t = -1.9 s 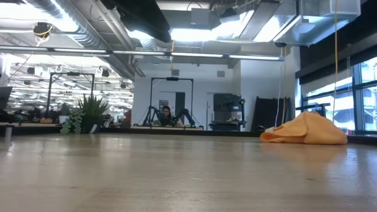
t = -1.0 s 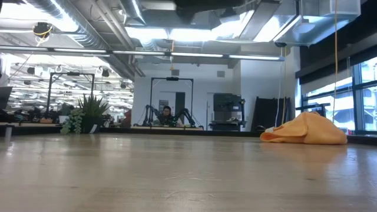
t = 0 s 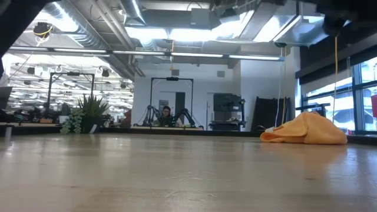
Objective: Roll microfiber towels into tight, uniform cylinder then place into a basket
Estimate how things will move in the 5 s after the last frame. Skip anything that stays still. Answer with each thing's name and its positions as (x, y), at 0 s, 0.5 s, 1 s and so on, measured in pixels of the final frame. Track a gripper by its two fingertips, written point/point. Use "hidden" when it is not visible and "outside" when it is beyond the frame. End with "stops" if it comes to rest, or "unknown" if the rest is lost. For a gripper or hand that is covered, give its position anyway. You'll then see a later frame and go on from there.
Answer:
pink plastic basket: (376, 112) (375, 117) (375, 117) (375, 117) (369, 123) (363, 130) (360, 130) stops
robot's left gripper: outside outside outside outside outside outside outside outside (307, 36)/(317, 32) (238, 55)/(243, 54) (199, 31)/(202, 27)
robot's right gripper: outside outside outside outside outside outside outside outside outside (355, 68)/(330, 66) (313, 74)/(294, 74)

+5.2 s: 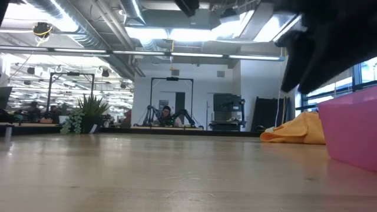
pink plastic basket: (359, 130) (359, 130) (363, 130) (367, 130) (369, 130) stops
robot's left gripper: (189, 15)/(192, 10) (184, 8)/(186, 1) (171, 5)/outside outside (148, 1)/outside (145, 5)/outside (155, 15)/(156, 12) (162, 23)/(164, 21) (165, 26)/(168, 25) stops
robot's right gripper: (302, 94)/(285, 92) (308, 114)/(297, 108) (320, 117)/(306, 113) (355, 114)/(326, 115) (312, 64)/(308, 67) (309, 91)/(311, 91) (301, 92)/(306, 91) (309, 101)/(311, 98) (313, 102)/(315, 98) (316, 110)/(314, 105) (317, 118)/(313, 112)

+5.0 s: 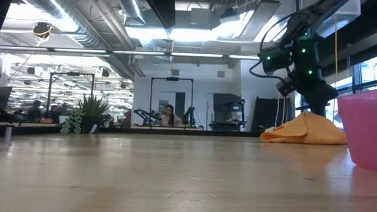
orange microfiber towel: (305, 130) (305, 130) (296, 122) (265, 107) (241, 100) (247, 100) (252, 100) (252, 101) (251, 101) (247, 100) (231, 98)
robot's left gripper: (166, 27)/(169, 26) (166, 27)/(169, 26) (155, 20)/(157, 17) (155, 7)/(163, 5) (182, 30)/(190, 38) (227, 71)/(233, 80) (253, 72)/(261, 77) (270, 68)/(278, 73) (269, 70)/(278, 76) (261, 72)/(270, 77) (245, 71)/(253, 77)
robot's right gripper: (317, 118)/(313, 112) (309, 118)/(308, 117) (283, 90)/(283, 90) (253, 52)/(253, 52) (251, 43)/(251, 43) (250, 43)/(250, 43) (250, 43)/(250, 43) (250, 43)/(250, 43) (249, 42)/(249, 42) (246, 41)/(246, 41) (234, 33)/(235, 33)

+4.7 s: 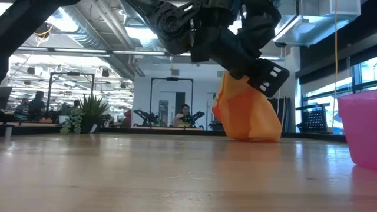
orange microfiber towel: (246, 100) (221, 97) (225, 98) (224, 98) (225, 97) (225, 97) (239, 98) (251, 98) (236, 90) (219, 81) (215, 75)
robot's left gripper: (259, 71)/(267, 77) (238, 71)/(246, 77) (233, 67)/(240, 73) (231, 69)/(238, 75) (229, 73)/(237, 80) (232, 76)/(233, 77) (234, 66)/(234, 66) (237, 49)/(237, 49) (238, 34)/(238, 34) (235, 32)/(237, 35) (240, 38)/(240, 39)
robot's right gripper: (241, 38)/(241, 38) (234, 33)/(235, 33) (235, 33)/(235, 33) (234, 33)/(235, 33) (234, 33)/(234, 33) (235, 34)/(235, 34) (243, 39)/(243, 39) (251, 42)/(251, 42) (239, 33)/(239, 33) (221, 22)/(221, 22) (215, 14)/(215, 14)

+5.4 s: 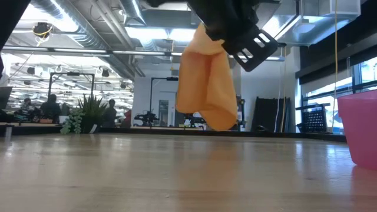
orange microfiber towel: (208, 75) (207, 76) (207, 77) (211, 77) (213, 75) (217, 76) (219, 78) (232, 94) (232, 104) (195, 100) (201, 108)
robot's left gripper: (238, 39)/(243, 44) (230, 56)/(234, 61) (214, 58)/(217, 62) (211, 61)/(212, 63) (213, 50)/(213, 50) (207, 21)/(207, 22) (195, 8)/(195, 8) (187, 32)/(187, 32) (179, 49)/(179, 49) (158, 43)/(158, 43) (141, 65)/(141, 65)
robot's right gripper: (215, 14)/(215, 14) (216, 15)/(216, 16) (216, 15)/(216, 16) (216, 16)/(216, 16) (224, 10)/(224, 10) (240, 20)/(240, 20) (251, 27)/(251, 27) (242, 44)/(242, 44) (231, 49)/(231, 49) (201, 43)/(201, 43) (212, 69)/(212, 69)

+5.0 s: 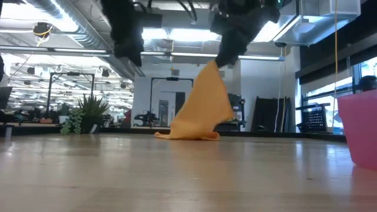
orange microfiber towel: (201, 108) (209, 117) (209, 118) (209, 120) (208, 124) (207, 130) stops
robot's left gripper: (141, 65)/(141, 65) (133, 87)/(133, 87) stops
robot's right gripper: (212, 69)/(212, 69) (221, 89)/(221, 89) (221, 92)/(223, 93) (227, 97)/(232, 98) (228, 97)/(233, 100) (251, 109)/(256, 113) (243, 108)/(241, 110) (233, 123)/(229, 122) (233, 128)/(229, 126) (229, 143)/(225, 139) (232, 146)/(232, 144)

